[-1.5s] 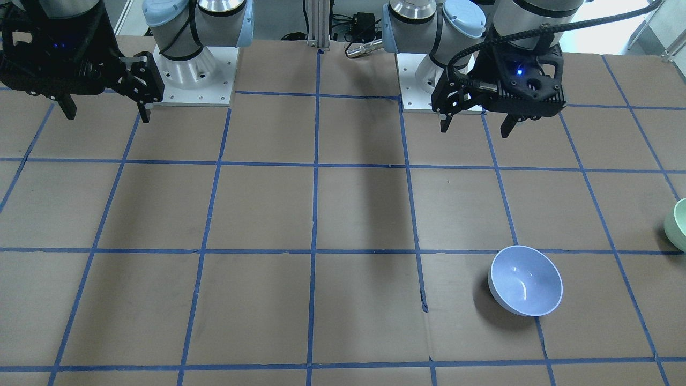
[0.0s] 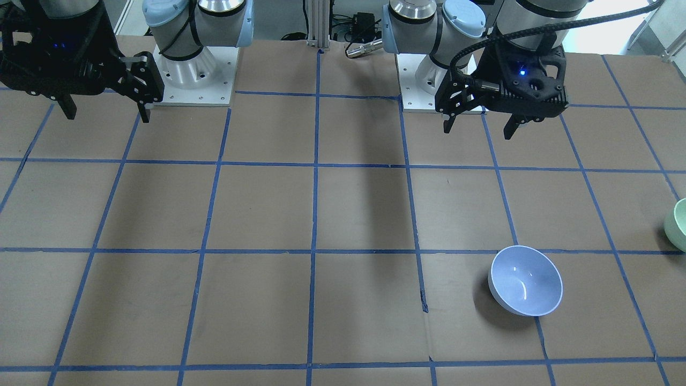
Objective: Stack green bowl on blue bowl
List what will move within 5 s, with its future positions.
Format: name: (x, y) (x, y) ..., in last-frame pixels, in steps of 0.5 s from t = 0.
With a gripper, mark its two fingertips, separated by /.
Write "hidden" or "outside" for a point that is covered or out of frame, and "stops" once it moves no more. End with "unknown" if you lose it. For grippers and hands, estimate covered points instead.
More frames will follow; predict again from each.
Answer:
robot's left gripper: (503, 137)/(448, 131) (505, 138)/(449, 132) (521, 141)/(466, 133) (578, 153)/(525, 139) (631, 160)/(583, 142) (668, 162)/(625, 141) outside/(661, 155) outside/(676, 165) outside outside/(679, 184) outside/(674, 184)

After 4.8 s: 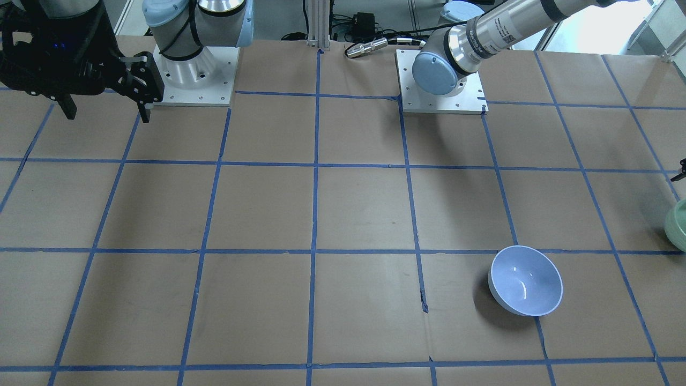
green bowl: (685, 226) (685, 226) (685, 226) (685, 226) (685, 224) (685, 222) (685, 228) (685, 241) (685, 254) (641, 258) (597, 263)
robot's left gripper: outside/(675, 183) outside/(671, 185) (685, 215)/(669, 187) outside/(677, 194) (679, 204)/(677, 202) (679, 203)/(677, 201) (682, 201)/(681, 199) outside outside (620, 236)/(619, 234) (553, 231)/(552, 229)

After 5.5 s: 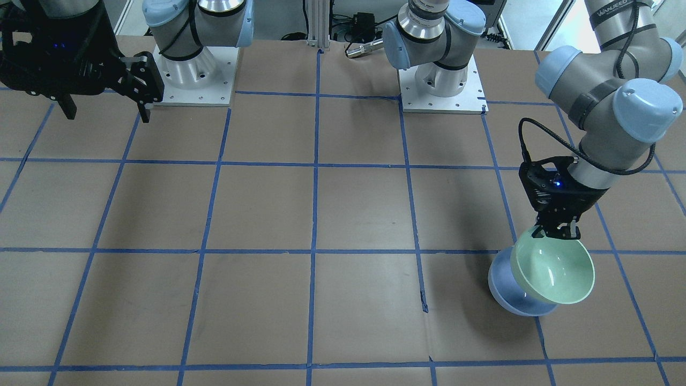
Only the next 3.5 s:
green bowl: (552, 267) (547, 271) (536, 275) (530, 278) stops
robot's left gripper: (535, 239)/(534, 237) (529, 242)/(529, 240) (530, 249)/(524, 234) (539, 256)/(520, 219) (530, 229)/(496, 189) (492, 194)/(448, 163) (492, 159)/(441, 146) (491, 144)/(441, 141)

